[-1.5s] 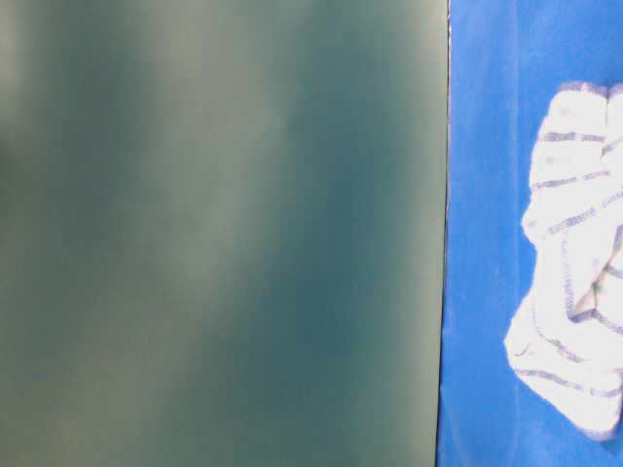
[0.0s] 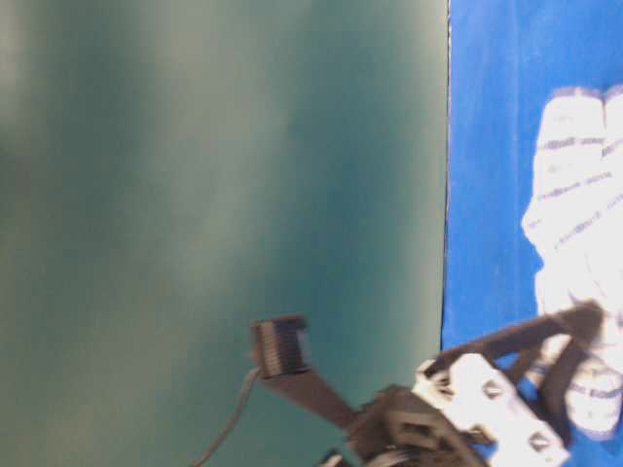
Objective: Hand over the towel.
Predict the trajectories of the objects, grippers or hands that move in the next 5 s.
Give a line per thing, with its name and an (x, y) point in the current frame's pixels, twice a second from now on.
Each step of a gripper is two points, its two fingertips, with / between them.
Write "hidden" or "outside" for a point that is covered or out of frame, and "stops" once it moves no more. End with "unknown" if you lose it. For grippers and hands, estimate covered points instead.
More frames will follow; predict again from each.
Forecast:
white towel with blue stripes: (584, 261) (538, 248) (436, 232) (252, 214) (217, 211) (220, 236) (237, 310) (237, 305) (216, 271) (178, 134) (327, 176)
left gripper: (600, 306)/(594, 314) (521, 299)/(516, 306) (392, 290)/(389, 295) (208, 273)/(211, 276) (172, 269)/(176, 272) (172, 269)/(176, 272) (169, 271)/(174, 274) (167, 269)/(172, 272) (123, 300)/(149, 304) (102, 420)/(63, 442) (115, 416)/(78, 438)
right gripper: outside outside outside outside (133, 14)/(147, 9) (174, 184)/(184, 173) (231, 297)/(222, 278) (236, 292)/(232, 288) (223, 257)/(219, 253) (184, 116)/(181, 112) (339, 149)/(334, 149)

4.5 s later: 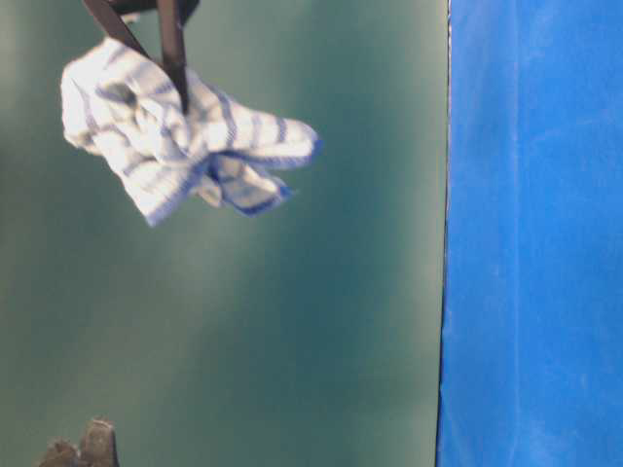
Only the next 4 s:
white towel with blue stripes: (178, 132) (330, 177) (540, 225) (568, 245) (568, 275) (567, 282) stops
left gripper: (102, 421)/(62, 444) (115, 416)/(78, 438) (120, 414)/(83, 436) (123, 413)/(88, 434) (123, 413)/(88, 434) (123, 413)/(88, 434) outside outside outside
right gripper: (184, 115)/(180, 111) (342, 150)/(337, 149) (553, 194)/(548, 197) (537, 200)/(532, 201) (400, 203)/(396, 199) (224, 159)/(227, 154) (165, 108)/(171, 103) outside outside

